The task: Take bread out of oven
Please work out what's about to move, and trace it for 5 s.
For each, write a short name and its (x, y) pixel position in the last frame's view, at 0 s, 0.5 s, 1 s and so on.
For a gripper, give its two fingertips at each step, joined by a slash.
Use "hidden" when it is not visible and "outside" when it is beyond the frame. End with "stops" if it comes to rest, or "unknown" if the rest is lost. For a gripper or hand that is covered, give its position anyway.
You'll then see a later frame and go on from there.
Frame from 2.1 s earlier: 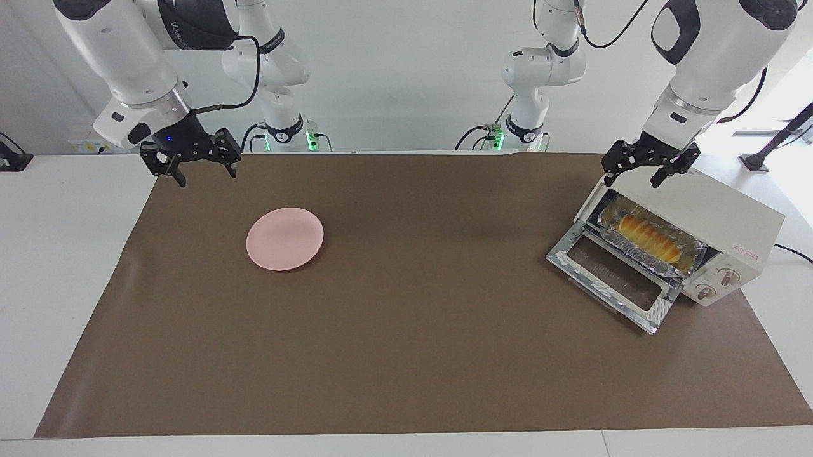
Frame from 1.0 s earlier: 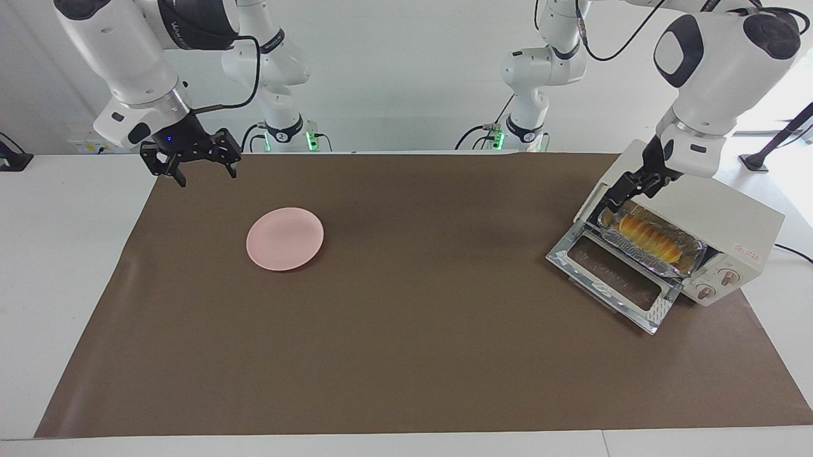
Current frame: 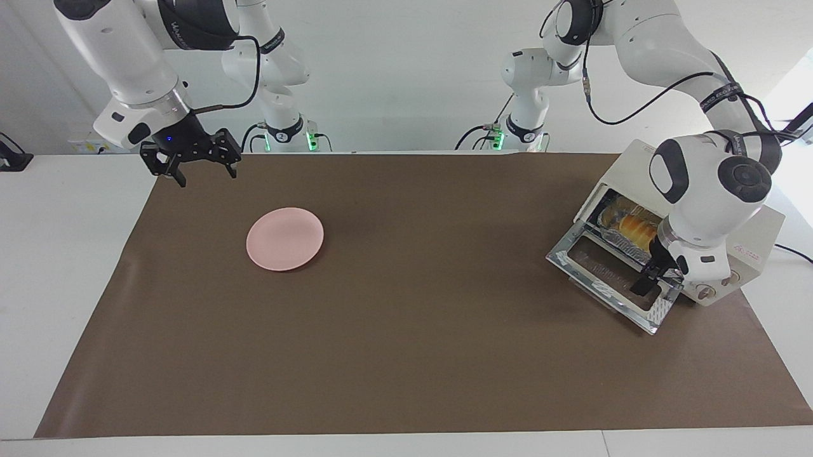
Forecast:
foil tray: (650, 236) (650, 236) (650, 236) (639, 246) (583, 261) (505, 264) (440, 261) (433, 260) stops
ridged golden bread: (649, 239) (649, 239) (649, 239) (639, 250) (582, 266) (506, 272) (439, 267) stops
robot's left gripper: (639, 282)/(656, 254) (631, 275)/(647, 247) (624, 273)/(634, 255) (623, 267)/(623, 267) (536, 284)/(536, 283) (443, 267)/(444, 267) (411, 265)/(412, 265) (413, 268)/(441, 264) (559, 220)/(595, 212) (591, 191)/(627, 184) (591, 188)/(628, 183)
robot's right gripper: (186, 183)/(233, 175) (186, 183)/(233, 175) (186, 183)/(233, 175) (186, 183)/(233, 175) (186, 183)/(233, 175) (186, 183)/(233, 175) (186, 183)/(233, 175) (187, 181)/(233, 173) (225, 186)/(270, 178) (356, 230)/(395, 225) (392, 268)/(428, 266)

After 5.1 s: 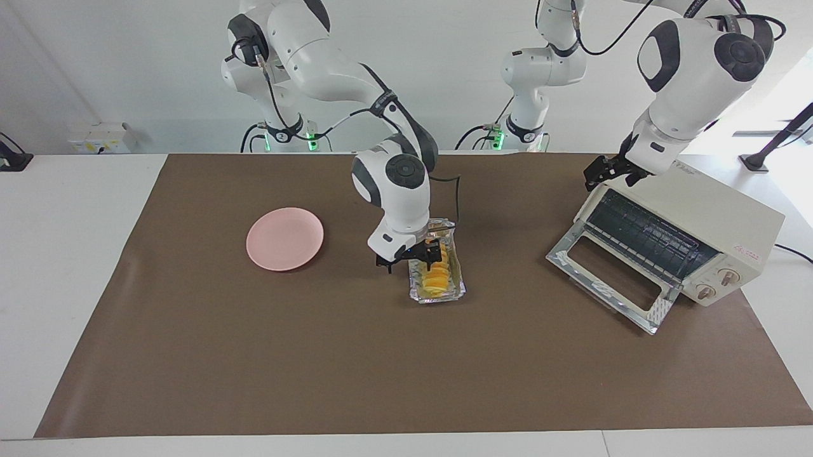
foil tray: (433, 260) (433, 261) (433, 261) (402, 266) (352, 290) (297, 317) stops
ridged golden bread: (434, 267) (434, 267) (434, 268) (402, 273) (355, 296) (303, 323) (301, 324) (301, 324) (300, 323) (296, 317) (282, 272)
robot's right gripper: (392, 271)/(427, 269) (395, 277)/(416, 275) (409, 274)/(409, 274) (371, 278)/(372, 278) (273, 320)/(274, 320) (273, 333)/(274, 333) (265, 320)/(284, 315) (281, 319)/(308, 312) (289, 323)/(311, 317) (292, 310)/(298, 309) (282, 255)/(286, 254)

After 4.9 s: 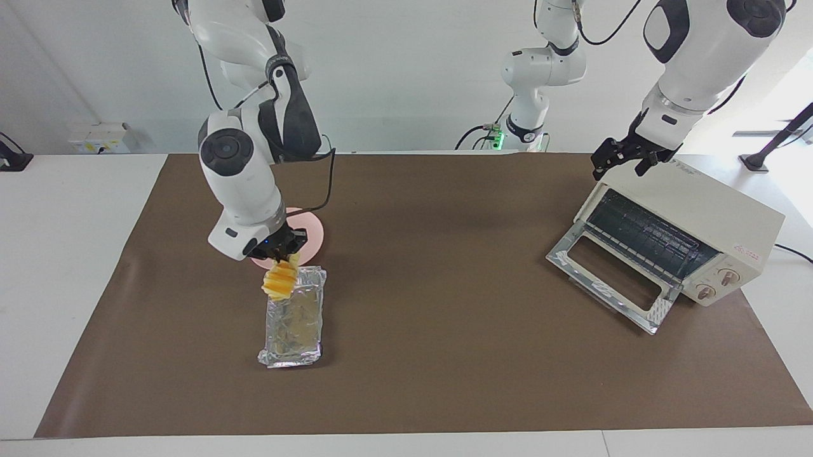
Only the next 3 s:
ridged golden bread: (282, 273) (287, 247) (292, 229) stops
robot's right gripper: (282, 264)/(285, 263) (291, 222)/(295, 221) (293, 223)/(296, 223) (287, 225)/(299, 222) (257, 210)/(295, 203) (218, 172)/(262, 166) (186, 167)/(232, 161)

